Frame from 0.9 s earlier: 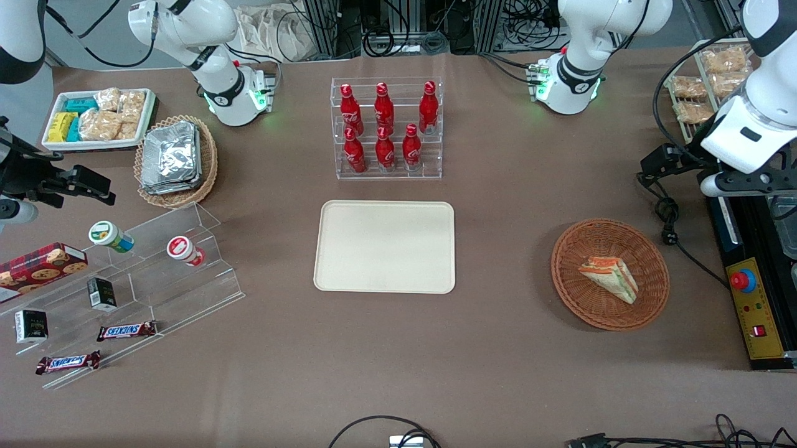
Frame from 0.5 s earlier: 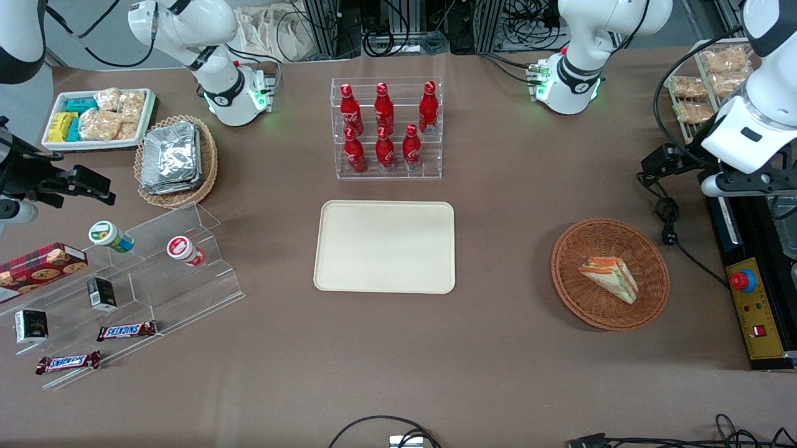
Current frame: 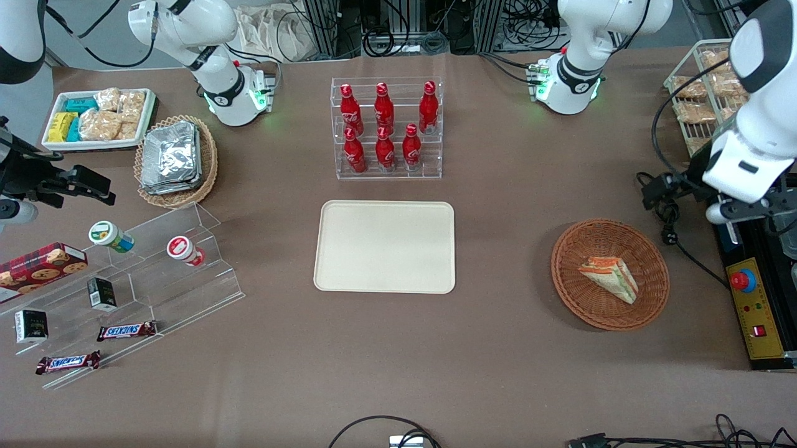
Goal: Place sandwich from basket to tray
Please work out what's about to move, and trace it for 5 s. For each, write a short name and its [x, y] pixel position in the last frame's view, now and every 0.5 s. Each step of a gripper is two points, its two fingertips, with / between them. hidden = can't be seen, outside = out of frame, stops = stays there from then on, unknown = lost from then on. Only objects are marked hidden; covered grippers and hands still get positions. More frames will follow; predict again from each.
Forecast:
wrapped triangular sandwich: [610, 277] [610, 277] [610, 277] [610, 277] [612, 277] [615, 276] [633, 265] [625, 242] [548, 224] [472, 246] [441, 256]
gripper: [647, 206]/[693, 198] [624, 260]/[655, 236] [614, 278]/[639, 256] [607, 282]/[630, 260] [603, 281]/[621, 263] [609, 275]/[619, 270] [634, 259]/[641, 258] [630, 228]/[639, 229] [545, 202]/[554, 204] [468, 218]/[476, 220] [440, 232]/[447, 234]

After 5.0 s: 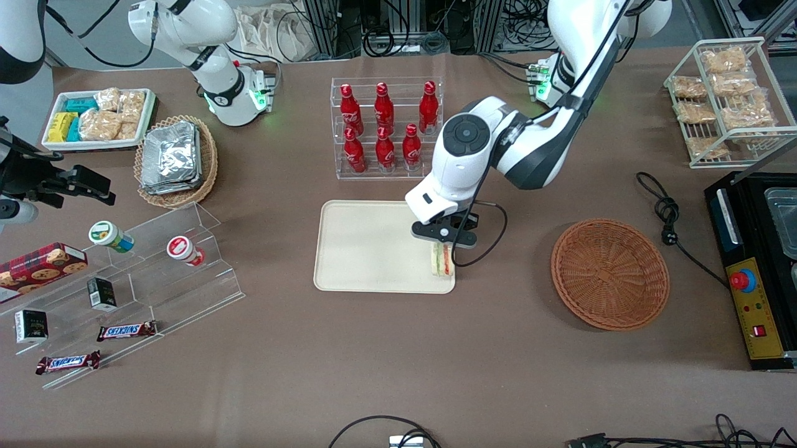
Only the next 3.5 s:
gripper: [440, 232]/[447, 234] [434, 235]/[440, 237] [431, 236]/[437, 237] [430, 237]/[436, 238] [420, 235]/[445, 240] [419, 237]/[454, 241] [463, 245]/[503, 248] [579, 243]/[624, 240]

